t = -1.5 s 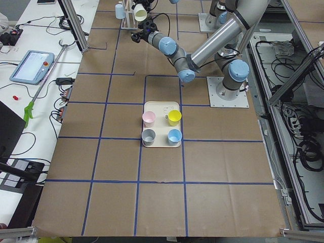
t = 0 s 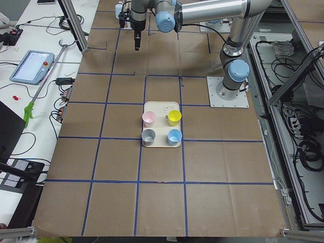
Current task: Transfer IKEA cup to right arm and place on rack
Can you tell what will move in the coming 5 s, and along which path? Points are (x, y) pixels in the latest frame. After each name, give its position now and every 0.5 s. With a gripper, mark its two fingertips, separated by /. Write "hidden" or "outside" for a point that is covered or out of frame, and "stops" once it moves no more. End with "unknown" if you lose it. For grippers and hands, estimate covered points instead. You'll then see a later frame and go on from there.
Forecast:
robot's left gripper: (140, 49)/(140, 38) (149, 46)/(149, 36) (148, 46)/(148, 36) stops

